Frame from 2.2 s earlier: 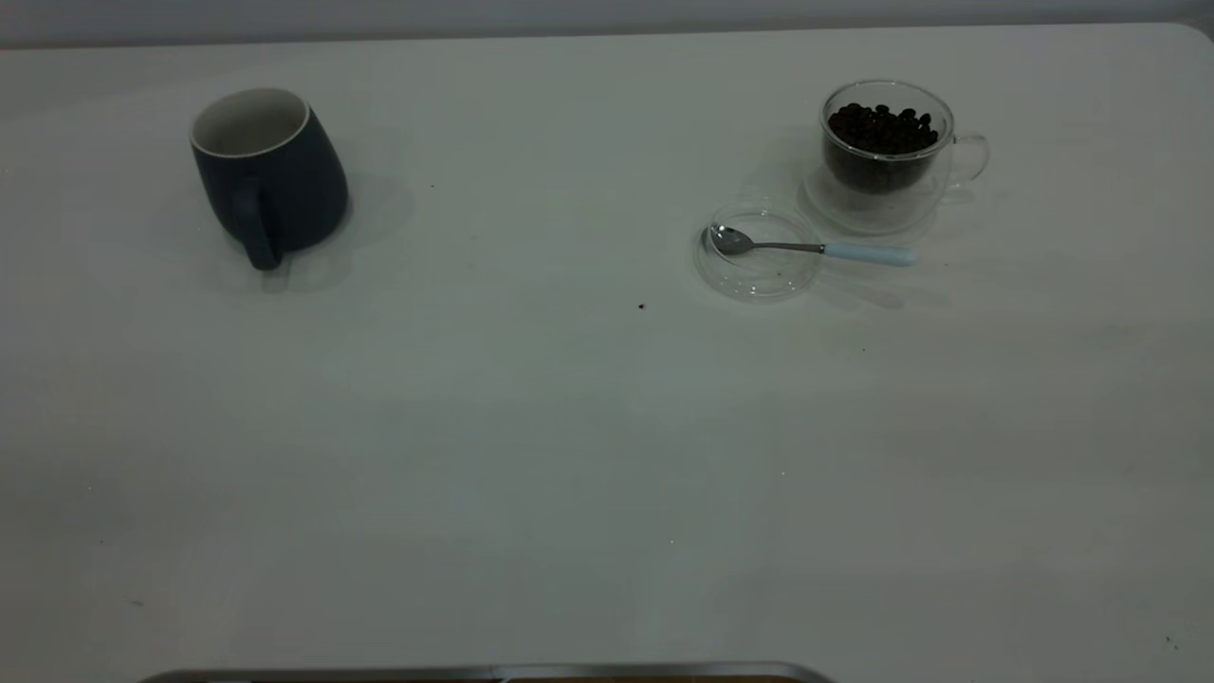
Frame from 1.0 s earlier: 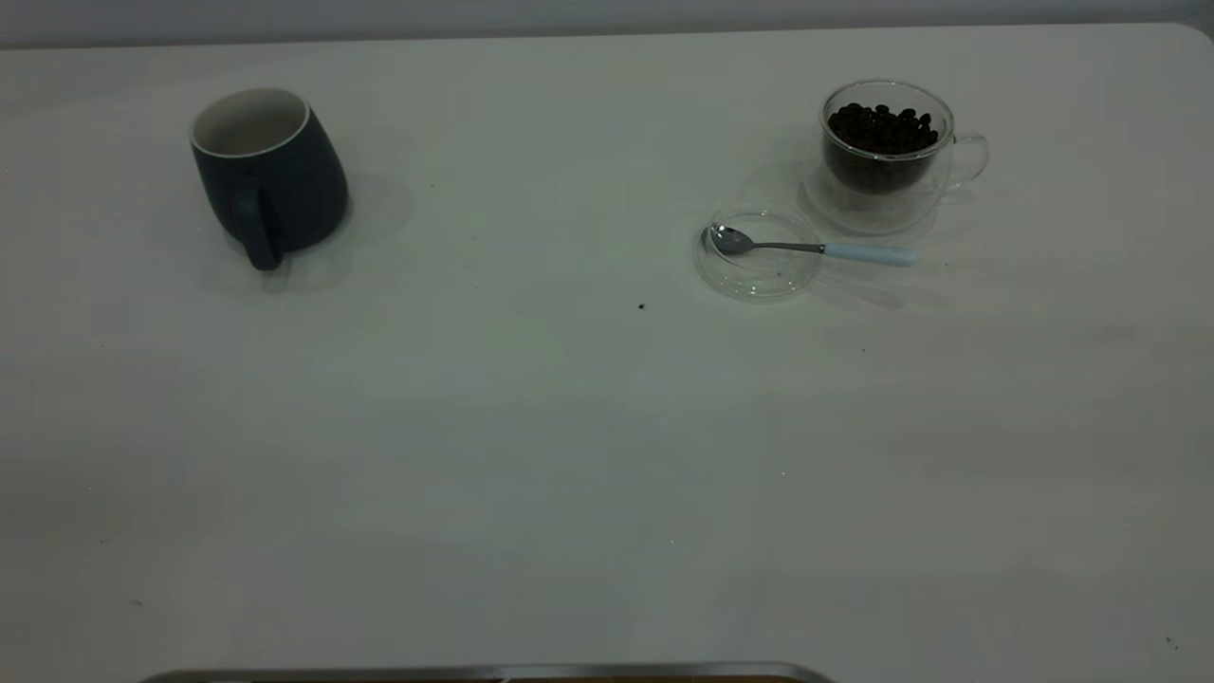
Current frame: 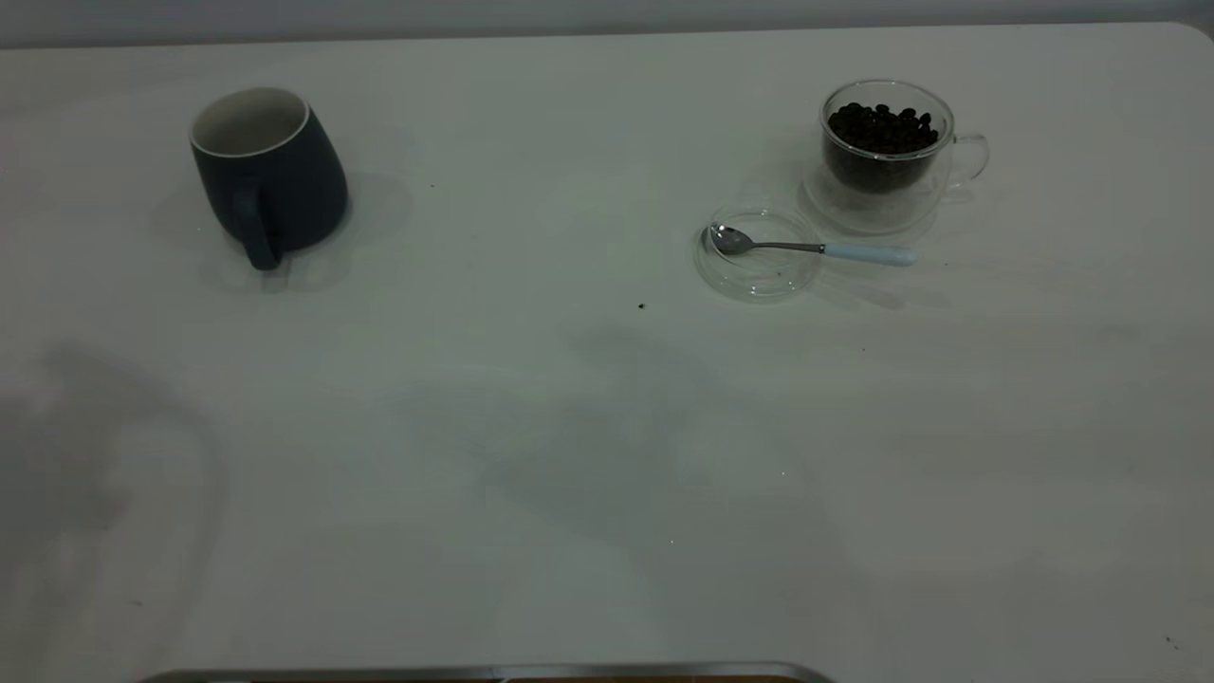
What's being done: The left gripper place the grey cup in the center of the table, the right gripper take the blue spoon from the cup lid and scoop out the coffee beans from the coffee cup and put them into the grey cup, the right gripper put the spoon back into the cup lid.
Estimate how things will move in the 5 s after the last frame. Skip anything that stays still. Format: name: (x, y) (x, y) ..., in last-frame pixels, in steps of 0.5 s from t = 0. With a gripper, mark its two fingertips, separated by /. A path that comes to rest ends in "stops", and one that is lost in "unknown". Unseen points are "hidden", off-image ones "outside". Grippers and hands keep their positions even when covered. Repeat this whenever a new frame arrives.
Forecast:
dark grey mug: (271, 175) (271, 175) (271, 175) (285, 175) (407, 175) (523, 176) (548, 178) stops
robot's left gripper: outside outside/(58, 51) (148, 70)/(163, 138) (224, 97)/(234, 164) (381, 97)/(389, 166) (525, 96)/(534, 168) outside outside outside outside outside

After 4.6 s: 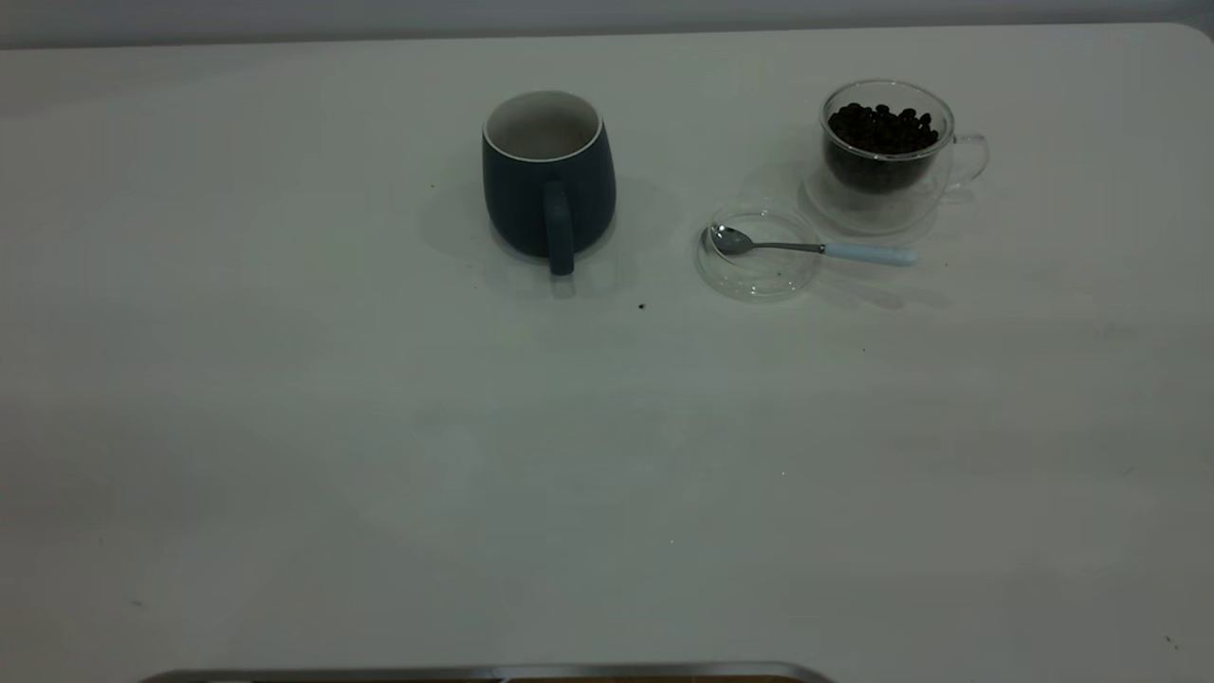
robot's right gripper: outside outside outside outside outside outside outside outside outside (1092, 102)/(1190, 183) (955, 227)/(1021, 302)

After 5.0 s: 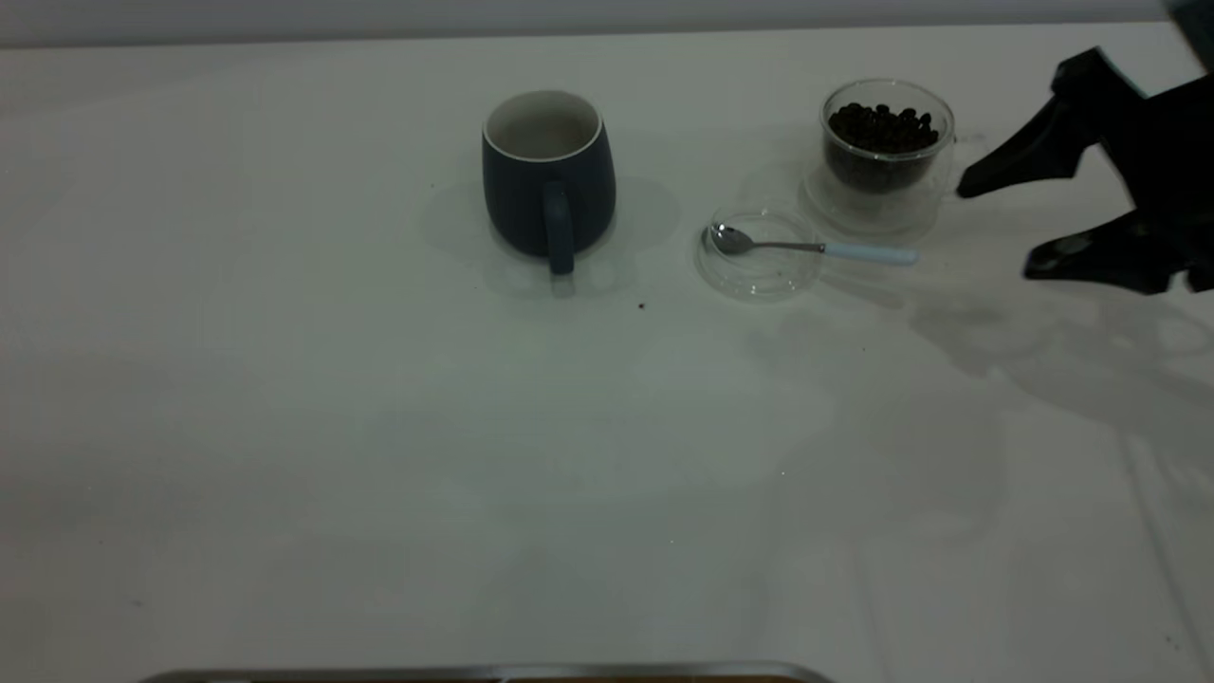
blue-handled spoon: (810, 247) (810, 247) (810, 247) (805, 242) (802, 236) (805, 209) (837, 124) (894, 120) (951, 115) (969, 116) (981, 100)
robot's right gripper: (963, 225)/(1030, 301) (901, 254)/(950, 326) (854, 244)/(897, 316) (815, 256)/(855, 320) (821, 261)/(836, 283) (848, 265)/(856, 274) (906, 107)/(915, 114) (1014, 49)/(1026, 52) (1018, 116)/(1031, 117) (1000, 133)/(1010, 139) (1025, 140)/(1031, 151)

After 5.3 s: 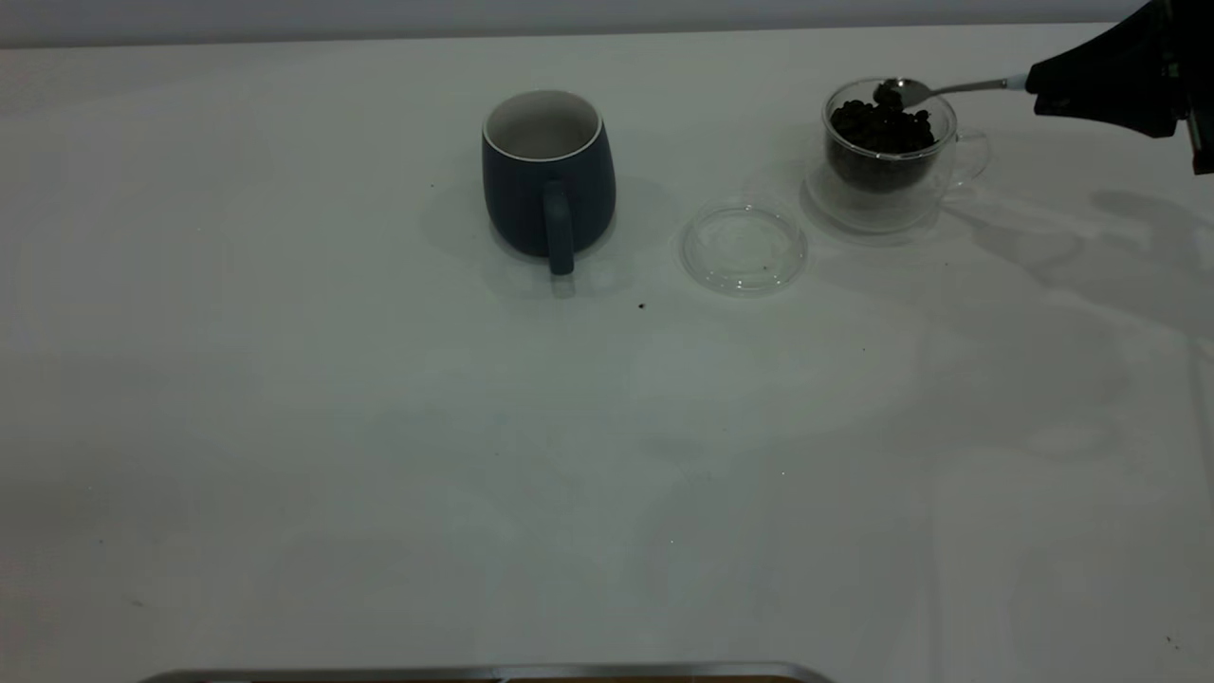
blue-handled spoon: (983, 85) (973, 47) (932, 31) (769, 21) (697, 38) (625, 56) hidden hidden (840, 163) (829, 209) (811, 218)
robot's right gripper: (1032, 126)/(1037, 138) (1038, 92)/(1040, 105) (1006, 78)/(1007, 93) (803, 63)/(806, 78) (685, 79)/(692, 92) (664, 99)/(673, 101) (673, 69)/(681, 68) (844, 74)/(852, 85) (896, 208)/(904, 219) (854, 245)/(862, 256) (837, 247)/(848, 262)

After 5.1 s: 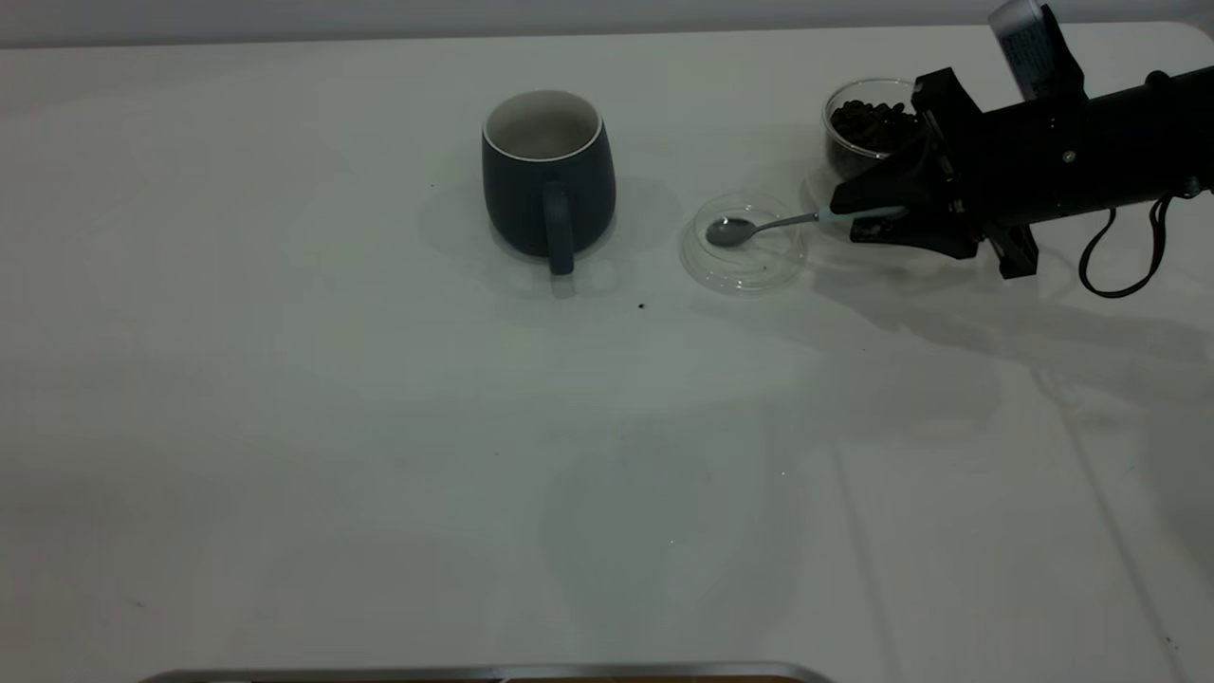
blue-handled spoon: (806, 220) (816, 250) (826, 279) (830, 290) stops
robot's right gripper: (831, 241)/(850, 266) (819, 227)/(864, 283) (876, 168)/(932, 213) (836, 171)/(894, 207) outside outside outside outside outside outside outside

